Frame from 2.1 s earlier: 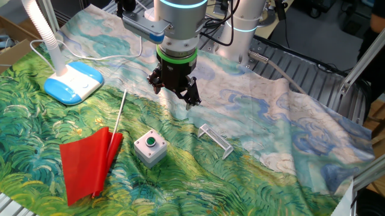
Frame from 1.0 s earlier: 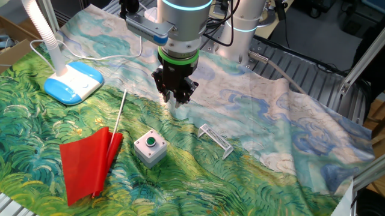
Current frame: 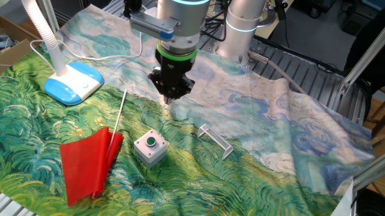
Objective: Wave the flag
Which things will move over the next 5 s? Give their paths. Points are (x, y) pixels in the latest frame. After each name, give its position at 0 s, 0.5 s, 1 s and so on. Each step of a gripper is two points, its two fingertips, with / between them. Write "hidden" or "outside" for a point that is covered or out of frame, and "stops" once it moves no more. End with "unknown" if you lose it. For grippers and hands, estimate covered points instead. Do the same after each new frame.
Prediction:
gripper: (166, 103)/(166, 103) (159, 103)/(159, 103) (159, 103)/(159, 103) (160, 103)/(160, 103) (160, 103)/(160, 103) (160, 103)/(160, 103) (160, 103)/(160, 103) (160, 104)/(159, 103) (158, 106)/(153, 104) (144, 108)/(138, 105) (135, 107)/(129, 104)

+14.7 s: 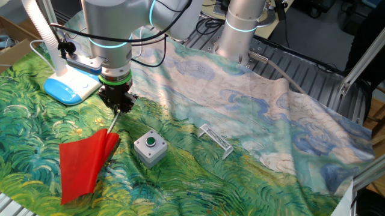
red flag on white stick: (87, 160) (87, 160) (86, 160) (86, 160) (86, 160) (85, 159) (86, 156) (86, 153) (87, 155) (90, 155) (99, 143)
gripper: (123, 116)/(118, 114) (122, 115)/(117, 113) (120, 114)/(120, 114) (121, 115)/(118, 114) (122, 116)/(117, 114) (120, 115)/(120, 115) (119, 111)/(119, 111) (122, 104)/(121, 104) (127, 97)/(126, 97) (136, 89)/(135, 89) (146, 76)/(146, 76)

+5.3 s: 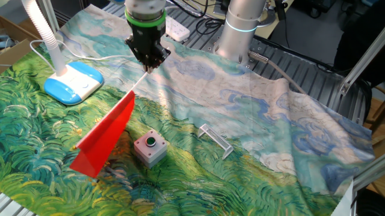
red flag on white stick: (107, 132) (109, 136) (110, 143) (110, 143) (110, 143) (112, 144) (123, 148) (138, 150) (140, 152) (132, 154) (128, 155)
gripper: (150, 71)/(149, 71) (156, 76)/(156, 76) (158, 90)/(157, 90) (158, 91)/(158, 91) (158, 91)/(158, 91) (159, 92)/(158, 92) (179, 91)/(179, 91) (207, 96)/(206, 96) (205, 101)/(204, 100) (178, 94)/(177, 94) (156, 88)/(155, 88)

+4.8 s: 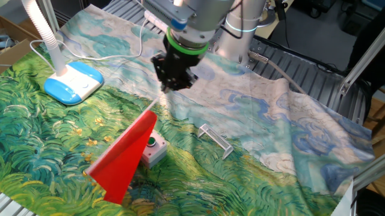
red flag on white stick: (126, 154) (131, 156) (136, 158) (134, 158) (125, 156) (122, 152) (122, 151) (125, 151) (125, 151) (125, 152) (126, 155)
gripper: (167, 91)/(166, 90) (151, 86)/(151, 86) (152, 87)/(151, 87) (155, 88)/(154, 88) (158, 89)/(157, 89) (165, 91)/(164, 91) (172, 94)/(172, 93) (176, 95)/(176, 95) (176, 96)/(176, 95) (176, 95)/(175, 95) (172, 96)/(172, 95)

